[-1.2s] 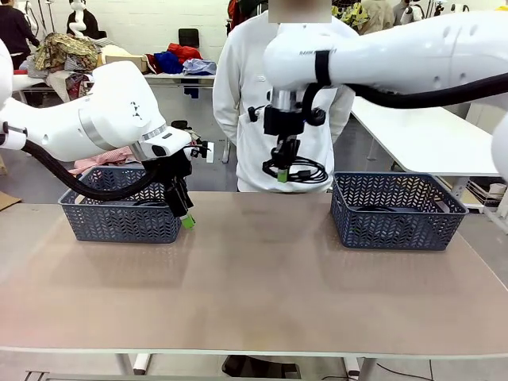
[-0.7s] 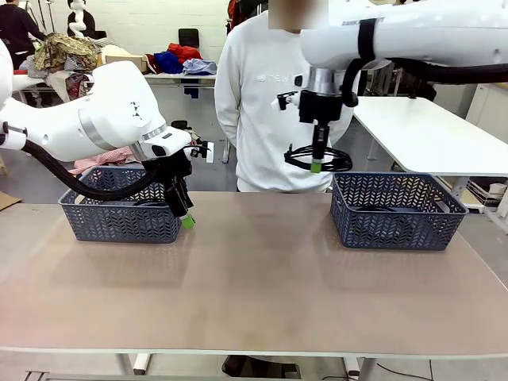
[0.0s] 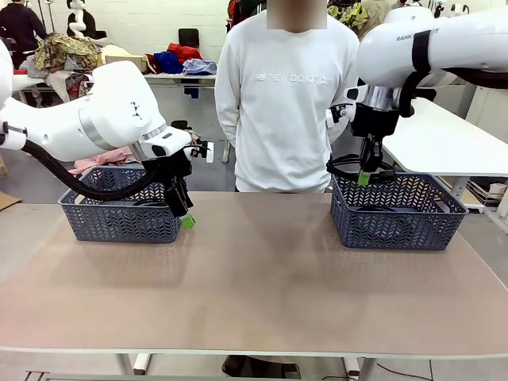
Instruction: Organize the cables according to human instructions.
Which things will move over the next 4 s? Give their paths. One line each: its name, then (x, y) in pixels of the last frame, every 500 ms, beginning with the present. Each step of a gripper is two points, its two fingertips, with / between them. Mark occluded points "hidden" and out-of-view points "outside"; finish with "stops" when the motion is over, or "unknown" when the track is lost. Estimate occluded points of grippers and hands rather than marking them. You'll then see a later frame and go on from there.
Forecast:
coiled black cable: (361, 169) (361, 171) (371, 173) (380, 175) (385, 178) (388, 180) (389, 188) (380, 211) (380, 211)
robot's right gripper: (362, 183)/(362, 185) (362, 184)/(362, 186) (365, 184)/(366, 186) (384, 189)/(386, 191) (395, 194)/(396, 196) (396, 196)/(397, 199) (396, 197)/(397, 199) (394, 188)/(399, 196) (395, 182)/(404, 197)

